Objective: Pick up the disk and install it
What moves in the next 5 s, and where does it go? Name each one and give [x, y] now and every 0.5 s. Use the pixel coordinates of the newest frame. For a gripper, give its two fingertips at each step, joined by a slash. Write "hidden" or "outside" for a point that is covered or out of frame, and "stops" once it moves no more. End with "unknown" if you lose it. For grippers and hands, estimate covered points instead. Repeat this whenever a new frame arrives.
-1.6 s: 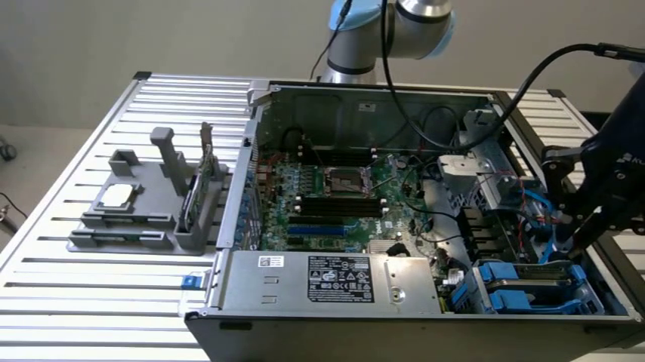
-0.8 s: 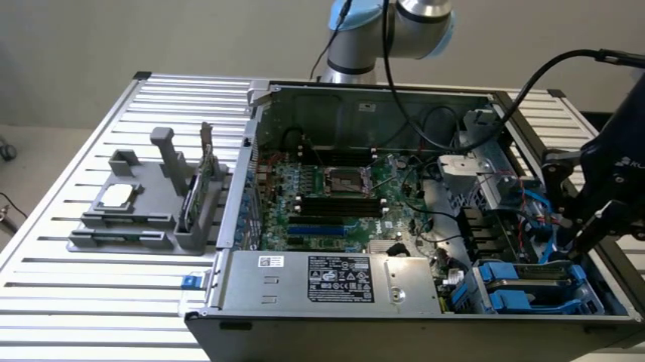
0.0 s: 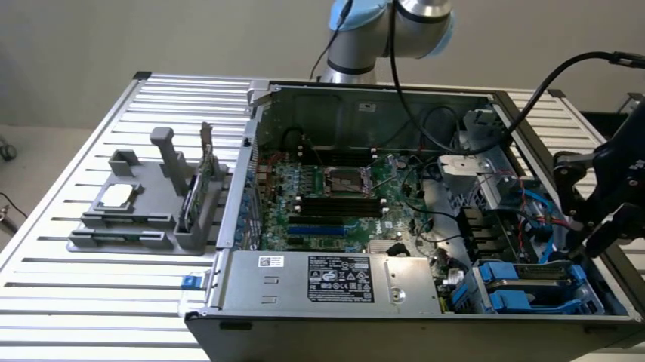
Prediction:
black robot gripper: [572, 243]/[586, 256] [575, 246]/[589, 260] [578, 249]/[592, 264] [581, 252]/[595, 268] [583, 254]/[597, 271] [582, 254]/[595, 271] [579, 254]/[591, 272] [576, 253]/[586, 272] [572, 253]/[582, 269] [569, 252]/[579, 267] [566, 252]/[575, 264]

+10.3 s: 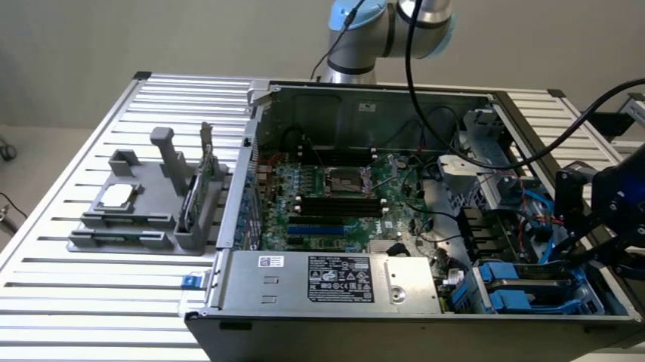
red and black power cable: [548, 230] [548, 231] [548, 231] [548, 231] [547, 230] [546, 229] [545, 227] [542, 226] [539, 225] [536, 224] [534, 223]
black robot gripper: [554, 249]/[565, 265] [554, 251]/[565, 265] [554, 252]/[564, 264] [554, 252]/[564, 264] [554, 251]/[563, 263] [552, 248]/[561, 260] [551, 246]/[559, 258] [547, 245]/[555, 257] [543, 243]/[551, 255] [539, 242]/[547, 254] [535, 241]/[543, 253]

